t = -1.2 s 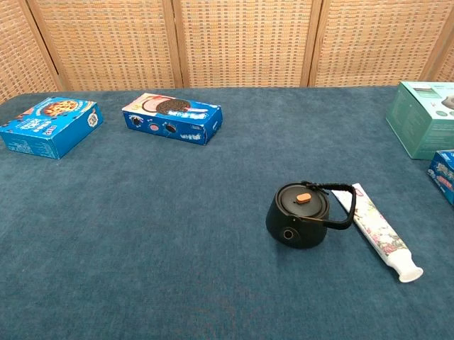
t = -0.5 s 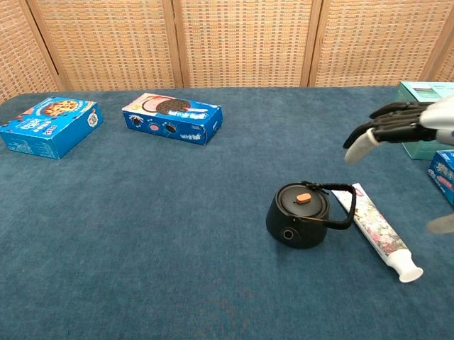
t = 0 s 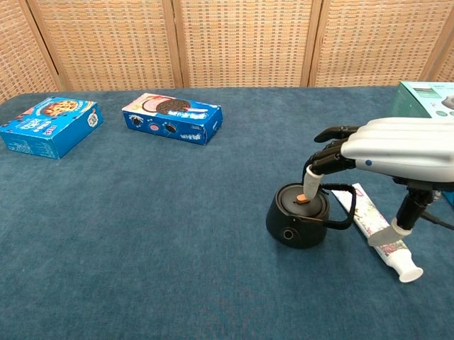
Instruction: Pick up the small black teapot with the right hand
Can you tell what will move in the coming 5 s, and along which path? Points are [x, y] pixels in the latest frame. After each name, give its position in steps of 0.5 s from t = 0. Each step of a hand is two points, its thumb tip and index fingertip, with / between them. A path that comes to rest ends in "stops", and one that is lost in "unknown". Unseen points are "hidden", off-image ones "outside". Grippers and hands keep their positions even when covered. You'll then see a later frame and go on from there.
small black teapot: [303, 215] [303, 215] [303, 215] [303, 215] [305, 217] [317, 219] [327, 216] [316, 205] [320, 196] [332, 183] [336, 181]
five-fingered robot hand: [370, 242]/[309, 198] [370, 243]/[322, 208] [377, 250]/[330, 218] [380, 257]/[338, 229] [374, 258]/[361, 229] [336, 232]/[370, 202] [297, 204]/[361, 175] [297, 203]/[351, 165] [303, 182]/[352, 161] [308, 176]/[354, 155] [309, 172]/[354, 151]

